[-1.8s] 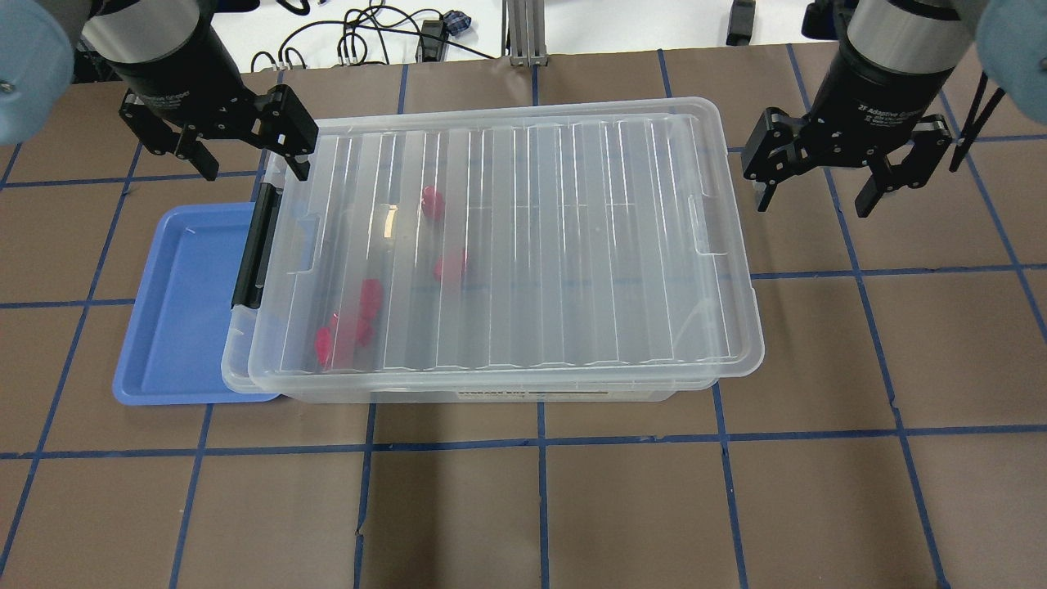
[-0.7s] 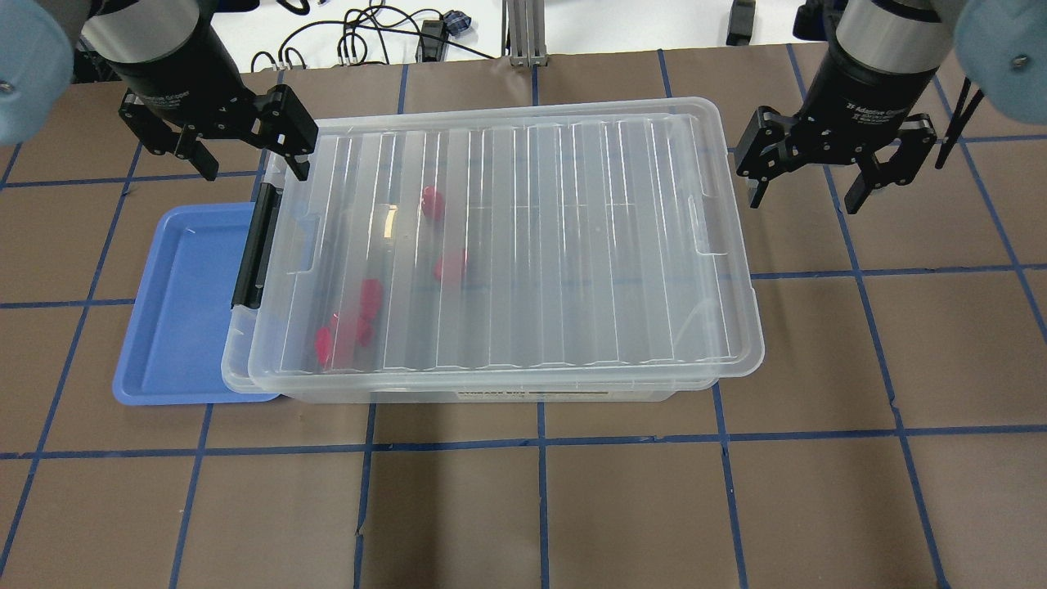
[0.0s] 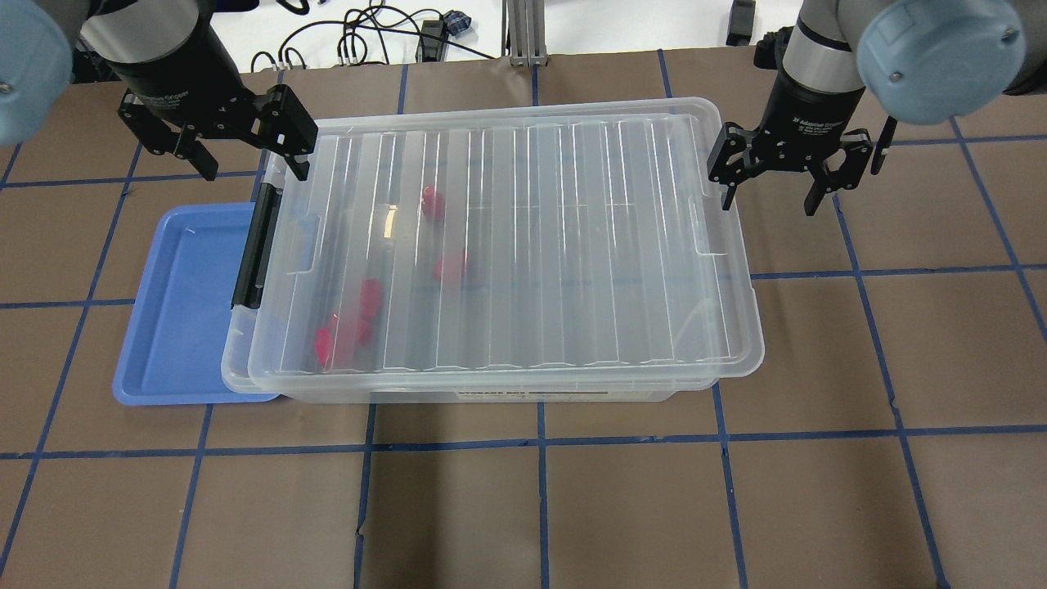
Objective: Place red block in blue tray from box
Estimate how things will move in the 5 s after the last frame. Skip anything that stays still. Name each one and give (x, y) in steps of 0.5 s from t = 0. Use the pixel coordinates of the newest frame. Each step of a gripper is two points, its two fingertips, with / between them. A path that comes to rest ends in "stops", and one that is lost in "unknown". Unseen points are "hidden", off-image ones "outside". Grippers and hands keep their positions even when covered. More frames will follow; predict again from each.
clear plastic box lid: (505, 240) (505, 240) (513, 240) (548, 239) (585, 238) (619, 237) (653, 236) (669, 236) stops
robot's left gripper: (219, 175)/(303, 174) (219, 175)/(303, 174) (220, 174)/(303, 174) (228, 168)/(311, 170) (220, 159)/(303, 160) (254, 196)/(327, 195) (293, 234)/(357, 237) (321, 250)/(381, 252) (341, 255)/(399, 261) (336, 275)/(393, 278) (340, 282)/(395, 283)
robot's right gripper: (729, 205)/(805, 211) (719, 215)/(791, 220) (727, 217)/(799, 220) (761, 213)/(834, 213) (815, 207)/(889, 204) (859, 203)/(933, 196) (881, 203)/(955, 196) (890, 205)/(965, 196) (894, 198)/(971, 190) (910, 182)/(993, 172) (915, 172)/(1003, 162)

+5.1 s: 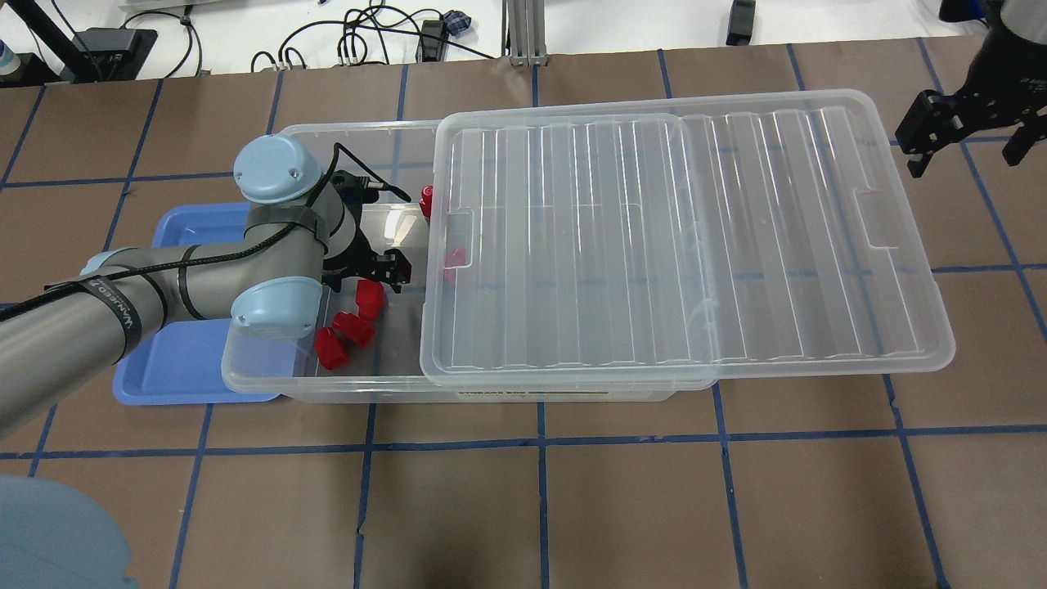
red block: (370, 298) (370, 298) (347, 266) (321, 230) (293, 205) (244, 242) (195, 279) (206, 287) (218, 291) stops
robot's left gripper: (342, 286)/(397, 286) (353, 293)/(397, 291) (363, 286)/(384, 284) (348, 229)/(371, 226) (283, 199)/(307, 194) (185, 229)/(206, 225) (191, 276)/(210, 274) (177, 270)/(218, 266) (151, 221)/(213, 215) (184, 179)/(264, 180) (217, 180)/(302, 186)
robot's right gripper: (916, 171)/(1004, 160) (919, 166)/(1007, 154) (920, 165)/(1009, 154) (922, 164)/(1010, 152) (924, 165)/(1013, 153) (923, 164)/(1012, 153) (918, 168)/(1006, 157) (921, 162)/(1008, 151) (931, 172)/(1015, 164) (941, 190)/(1021, 184) (928, 209)/(1005, 204)

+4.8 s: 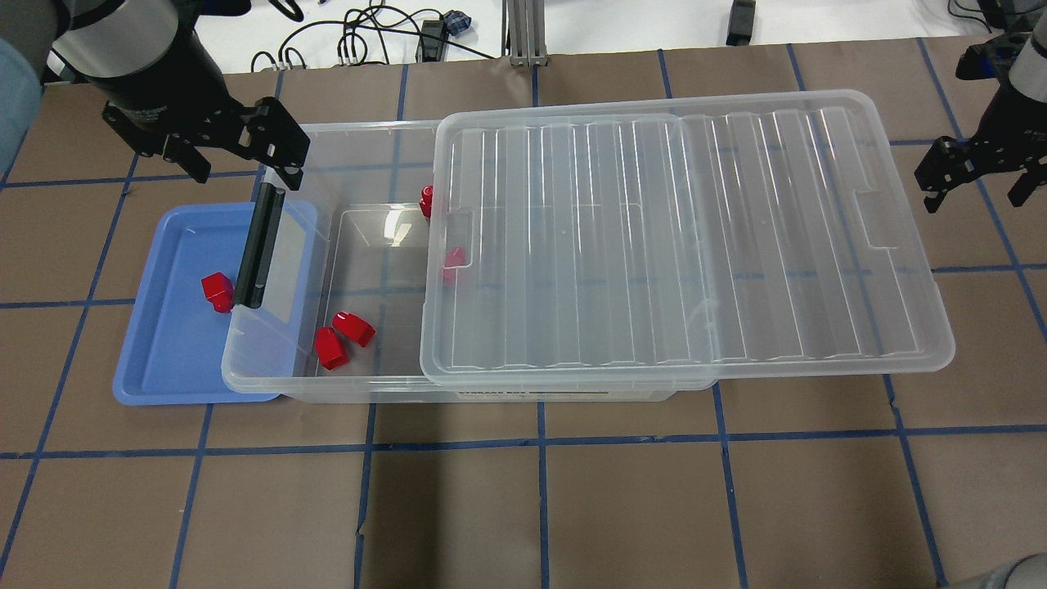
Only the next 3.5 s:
clear plastic box lid: (672, 236) (661, 236) (647, 236) (586, 239) (553, 240) (521, 242) (513, 242) (512, 242)
robot's right gripper: (933, 205)/(1011, 200) (917, 210)/(993, 203) (887, 206)/(962, 196) (825, 203)/(898, 190) (772, 205)/(844, 191) (753, 208)/(824, 192) (752, 205)/(823, 188) (773, 170)/(849, 153)

